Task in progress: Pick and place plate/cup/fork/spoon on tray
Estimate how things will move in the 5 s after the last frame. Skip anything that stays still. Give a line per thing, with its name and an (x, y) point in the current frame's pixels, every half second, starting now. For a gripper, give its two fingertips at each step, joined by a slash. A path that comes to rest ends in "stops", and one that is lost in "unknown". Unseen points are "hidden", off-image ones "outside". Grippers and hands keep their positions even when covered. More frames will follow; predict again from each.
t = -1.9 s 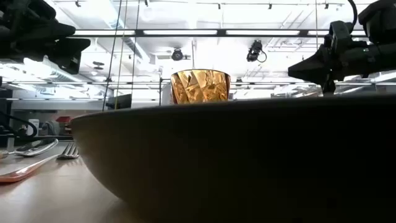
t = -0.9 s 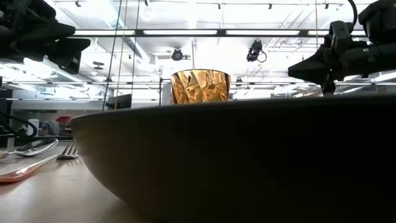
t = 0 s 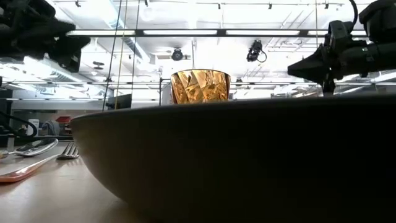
gold faceted cup: (201, 115) (201, 115) (201, 115) (201, 115) (201, 115) (201, 115) (201, 115) (201, 115) (203, 112) (206, 104) (210, 96)
robot's left gripper: (89, 36)/(75, 24) (88, 15)/(74, 1) (91, 18)/(79, 5) (92, 32)/(80, 20) stops
robot's right gripper: (287, 69)/(287, 72) (290, 35)/(290, 39) (257, 34)/(257, 38) (225, 49)/(226, 52) (202, 61)/(205, 68) (195, 71)/(200, 77) (200, 78)/(204, 83) (203, 98)/(206, 100) (204, 99)/(205, 100) (200, 93)/(200, 93) (208, 80)/(208, 80)

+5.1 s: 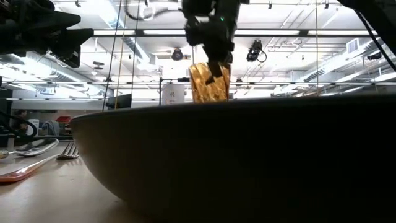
robot's right gripper: (212, 82)/(212, 82) (251, 106)/(251, 106) (271, 110)/(271, 110) (269, 110)/(273, 111) (265, 99)/(269, 100) (254, 86)/(261, 89) (237, 71)/(244, 75) (222, 54)/(228, 61) stops

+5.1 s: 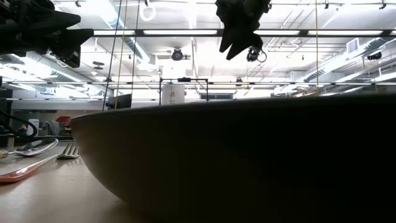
dark round plate: (278, 160) (278, 160) (278, 160) (278, 160) (278, 160) (278, 160) (278, 160) (278, 160) (278, 160) (271, 158) (263, 157)
robot's left gripper: (92, 32)/(80, 20) (92, 32)/(80, 20) (92, 32)/(80, 20) (92, 32)/(80, 20) (92, 32)/(80, 20) (92, 32)/(80, 20) (92, 32)/(80, 20) (92, 32)/(80, 19) (92, 32)/(80, 19) (83, 45)/(68, 30) (85, 52)/(70, 39)
robot's right gripper: (221, 52)/(228, 59) (222, 52)/(229, 59) (223, 52)/(229, 59) (223, 52)/(229, 59) (218, 52)/(224, 59) (216, 45)/(221, 56) (256, 82)/(262, 95) (302, 98)/(305, 107) (377, 117)/(380, 128) (393, 137)/outside (388, 120)/outside

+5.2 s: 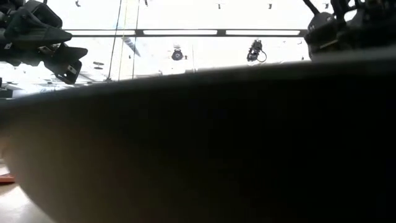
dark round plate: (260, 156) (260, 156) (259, 155) (267, 89) (273, 49) (278, 50) (279, 62) (275, 89) (273, 119) (265, 127) (260, 130)
robot's right gripper: (368, 111)/(381, 134) (382, 158)/(392, 173) (384, 160)/(388, 164) (382, 157)/(382, 158) (368, 107)/(368, 108) (347, 102)/(347, 102) (327, 97)/(327, 97) (326, 99)/(326, 99) (334, 123)/(335, 124) (316, 124)/(323, 126) (307, 120)/(327, 128)

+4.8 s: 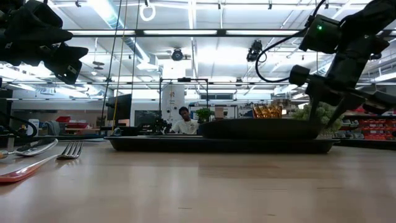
dark round plate: (261, 130) (258, 133) (256, 137) stops
robot's left gripper: (85, 51)/(72, 38) (85, 51)/(72, 38) (85, 51)/(72, 38) (85, 51)/(71, 37) (87, 52)/(74, 39) (87, 52)/(74, 39) (89, 51)/(77, 38) (91, 53)/(80, 40) (97, 78)/(91, 66) (88, 108)/(89, 96) (90, 108)/(96, 95)
robot's right gripper: (310, 121)/(325, 127) (304, 114)/(326, 125) (302, 114)/(324, 126) (305, 108)/(326, 119) (278, 72)/(293, 84) (227, 69)/(241, 81) (206, 96)/(216, 96) (177, 86)/(188, 88) (192, 85)/(199, 82) (182, 80)/(187, 76) (183, 86)/(186, 80)

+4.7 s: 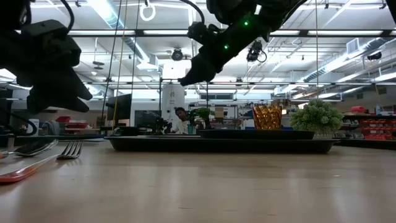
fork with red handle: (38, 164) (38, 164) (38, 164) (38, 164) (38, 164) (40, 161) (41, 159) (50, 136) (119, 119) (166, 123) (177, 133)
robot's left gripper: (88, 108)/(91, 96) (89, 115)/(99, 103) (99, 115)/(116, 106) (107, 108)/(129, 101) (40, 144)/(74, 140) (22, 167)/(49, 167) (23, 167)/(25, 167) (47, 139)/(48, 139) (125, 109)/(126, 109) (169, 114)/(170, 114) (177, 141)/(178, 141)
robot's right gripper: (182, 83)/(186, 79) (187, 87)/(189, 81) (204, 54)/(206, 52) (223, 49)/(225, 48) (223, 47)/(224, 46) (223, 46)/(224, 45) (223, 46)/(224, 45) (223, 46)/(224, 46) (222, 45)/(224, 44) (222, 44)/(224, 44) (222, 40)/(223, 40)

